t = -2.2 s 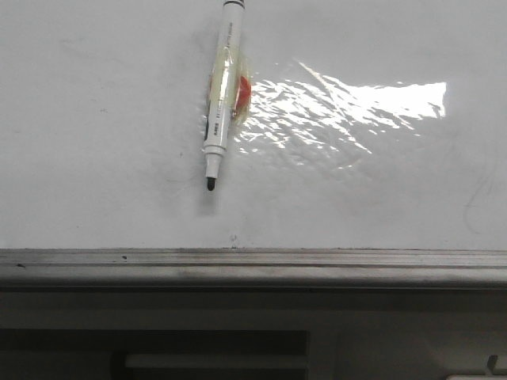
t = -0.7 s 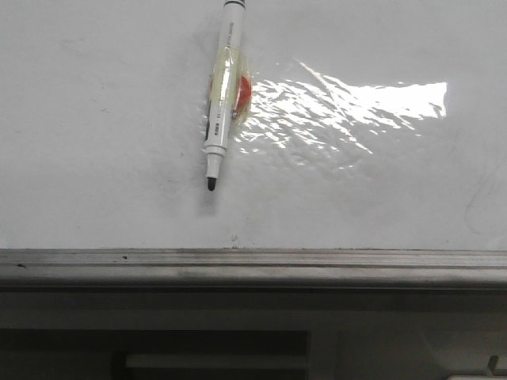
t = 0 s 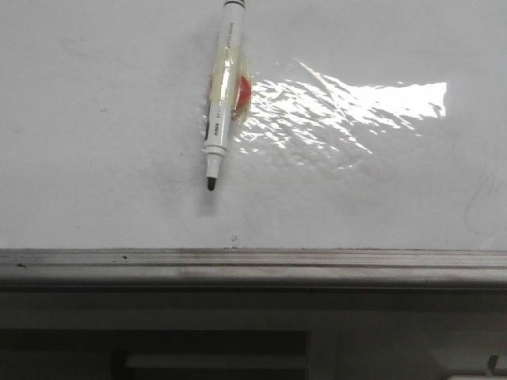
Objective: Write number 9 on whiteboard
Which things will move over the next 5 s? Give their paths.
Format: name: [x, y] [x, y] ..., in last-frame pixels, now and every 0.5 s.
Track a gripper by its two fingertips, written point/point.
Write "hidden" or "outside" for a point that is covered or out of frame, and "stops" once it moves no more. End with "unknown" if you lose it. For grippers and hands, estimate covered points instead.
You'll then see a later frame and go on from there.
left gripper: outside outside outside outside outside outside outside outside [153, 115]/[108, 129] [189, 116]/[143, 133] [226, 123]/[183, 140]

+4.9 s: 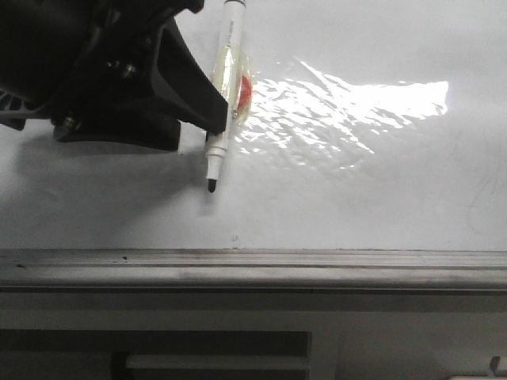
white marker with taped red magnet: [225, 89] [226, 91] [235, 110] [244, 129] [252, 139] [257, 133] [256, 107] [252, 67] hidden hidden hidden
left gripper: [225, 118]/[179, 136] [231, 144]/[200, 154] [225, 215]/[199, 189] [219, 286]/[198, 224] [224, 322]/[203, 236] [246, 305]/[215, 214] [256, 271]/[219, 187] [268, 214]/[222, 139] outside outside outside
right gripper: outside outside outside outside [424, 38]/[457, 25] [261, 123]/[333, 87] [153, 80]/[276, 50] [184, 36]/[273, 20] outside outside outside

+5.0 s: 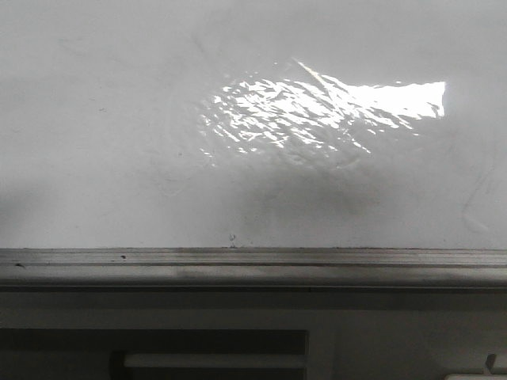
white marker with taped red magnet: hidden hidden hidden hidden hidden hidden [393, 0] [385, 15] [406, 28] [412, 71] [417, 114]
right gripper: outside outside outside outside outside outside [384, 0]/[418, 0] [365, 5]/[399, 9] [381, 18]/[415, 23] [380, 72]/[417, 73] [380, 125]/[419, 123]

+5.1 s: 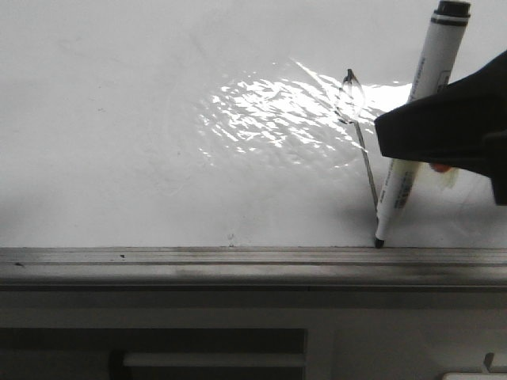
white marker with taped red magnet: [418, 123] [408, 61] [398, 0] [307, 0] [322, 0] [305, 46] [289, 92] [282, 111] [225, 110] [222, 85] [234, 80]
left gripper: outside outside [38, 30]/[25, 46] [212, 4]/[170, 4] [342, 103]/[289, 91] [313, 171]/[269, 141] [283, 238]/[250, 190] [276, 257]/[243, 210] [227, 205]/[202, 183] [232, 141]/[206, 140] [250, 129]/[221, 133]
right gripper: [379, 136]/[420, 133] outside outside outside outside outside [212, 40]/[297, 28] outside outside outside outside

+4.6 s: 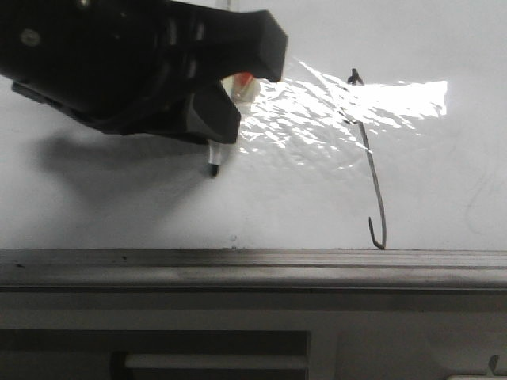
white marker with taped red magnet: [225, 79] [236, 81] [234, 80] [233, 79] [234, 79] [234, 79] [234, 79] [241, 79] stops
left gripper: [237, 128]/[210, 131] [253, 129]/[224, 133] [251, 116]/[210, 121] [243, 76]/[151, 85] outside outside outside outside outside outside outside

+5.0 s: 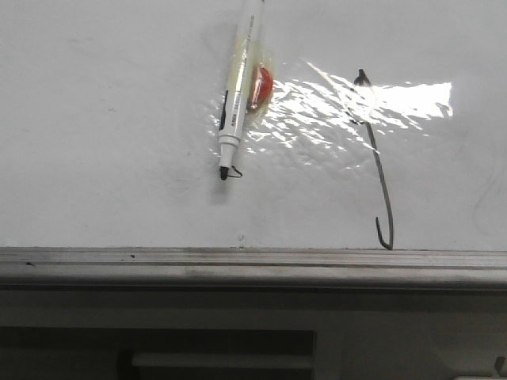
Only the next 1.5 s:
white marker with taped red magnet: [242, 79] [238, 79] [224, 78] [229, 79]

